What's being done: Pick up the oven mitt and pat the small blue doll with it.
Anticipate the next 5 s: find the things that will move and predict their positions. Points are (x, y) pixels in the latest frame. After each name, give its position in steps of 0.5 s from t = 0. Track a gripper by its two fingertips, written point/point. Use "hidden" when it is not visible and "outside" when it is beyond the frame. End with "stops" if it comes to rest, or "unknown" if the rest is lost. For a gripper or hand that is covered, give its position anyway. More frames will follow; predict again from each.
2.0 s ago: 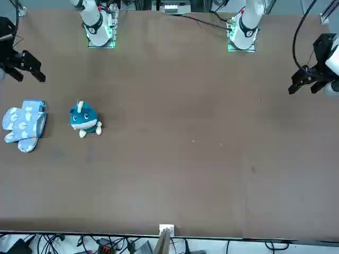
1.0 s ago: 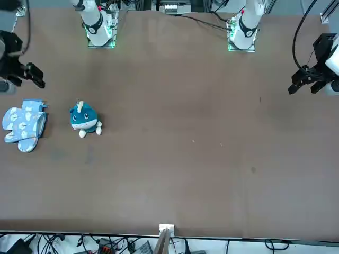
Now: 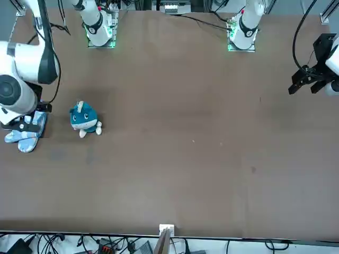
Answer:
left gripper: (49, 111)/(32, 108) (48, 116)/(33, 113) (46, 121)/(33, 118) (46, 123)/(34, 121) (46, 124)/(35, 122) (43, 123)/(39, 122) (43, 123)/(40, 123) (41, 124)/(38, 123) (33, 125)/(30, 124) (26, 120)/(23, 119) (19, 115)/(16, 114)

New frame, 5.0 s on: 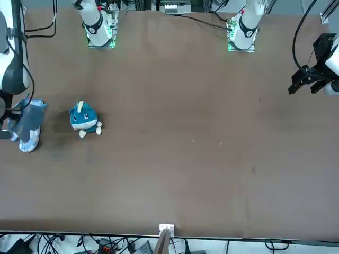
light blue patterned oven mitt: (25, 120) (40, 118) (55, 116) (60, 124) (48, 129) (50, 113) (50, 114) (50, 116) (50, 117) (59, 112) (64, 121)
left gripper: (19, 115)/(16, 114) (33, 114)/(31, 114) (48, 114)/(45, 113) (52, 122)/(49, 121) (36, 125)/(33, 124) (41, 113)/(39, 113) (41, 114)/(39, 114) (41, 116)/(39, 115) (41, 117)/(39, 116) (53, 114)/(50, 113) (58, 120)/(56, 120)

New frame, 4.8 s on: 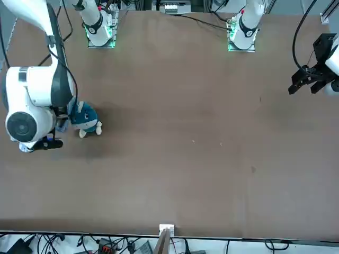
light blue patterned oven mitt: (66, 115) (62, 126) (47, 129) (31, 125) (27, 124) stops
left gripper: (61, 115)/(58, 115) (56, 125)/(53, 124) (41, 128)/(38, 128) (26, 126)/(23, 125) (20, 123)/(17, 122) (19, 120)/(16, 120) (27, 122)/(24, 121) (34, 124)/(32, 123) (42, 125)/(36, 125) (48, 123)/(36, 126) (48, 120)/(33, 124)

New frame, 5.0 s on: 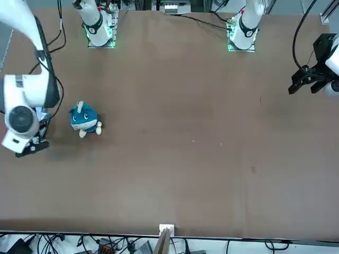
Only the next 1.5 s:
left gripper: (48, 120)/(33, 124) (39, 122)/(19, 125) (39, 111)/(16, 114) (45, 95)/(23, 99)

